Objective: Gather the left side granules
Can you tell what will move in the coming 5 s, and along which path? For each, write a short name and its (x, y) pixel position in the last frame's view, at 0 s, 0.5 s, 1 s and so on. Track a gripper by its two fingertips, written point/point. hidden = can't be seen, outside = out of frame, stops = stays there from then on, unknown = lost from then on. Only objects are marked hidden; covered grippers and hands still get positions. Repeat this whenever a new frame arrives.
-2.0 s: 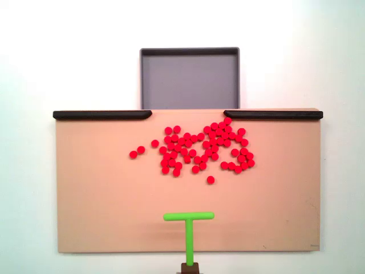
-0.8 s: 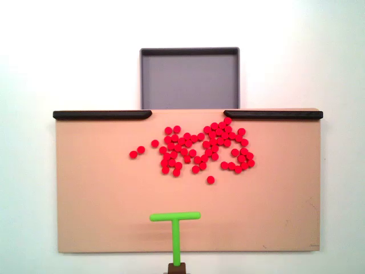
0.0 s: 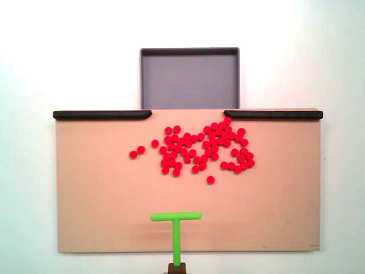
green T-shaped pusher: (176, 241) (171, 241) (171, 240) (170, 240) (163, 235) (146, 228) (128, 209) (112, 201) (97, 190) (97, 182) (94, 170)
black robot gripper: outside outside outside outside (140, 265)/(168, 273) (115, 248)/(138, 263) (92, 222)/(112, 242) (77, 204)/(90, 228) (62, 185)/(71, 212) (63, 175)/(69, 202) (60, 161)/(65, 187)

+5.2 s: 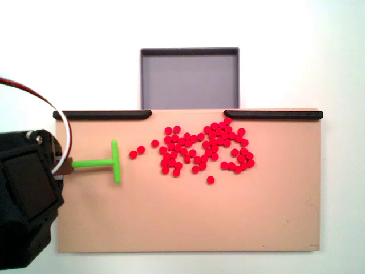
green T-shaped pusher: (92, 164) (95, 165) (98, 166) (98, 160) (102, 159) (103, 159) (109, 157) (120, 154) (132, 152) (141, 149) (140, 152)
black robot gripper: (58, 154)/(62, 180) (62, 154)/(65, 181) (65, 155)/(69, 182) (66, 149)/(69, 175) (70, 148)/(73, 174) (71, 148)/(74, 174) (76, 146)/(78, 171) (87, 142)/(88, 168) (100, 139)/(99, 164) (109, 136)/(108, 162) (108, 137)/(107, 163)

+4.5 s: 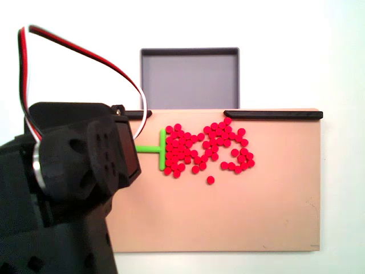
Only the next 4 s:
green T-shaped pusher: (141, 149) (140, 152) (139, 154) (144, 190) (149, 225) (187, 222) (194, 214) (186, 214) (186, 214)
black robot gripper: (109, 136)/(108, 162) (108, 137)/(107, 163) (107, 139)/(105, 164) (115, 197)/(127, 216) (122, 255)/(149, 267) (168, 256)/(198, 261) (177, 247)/(207, 251) (173, 248)/(202, 248) (173, 248)/(202, 248)

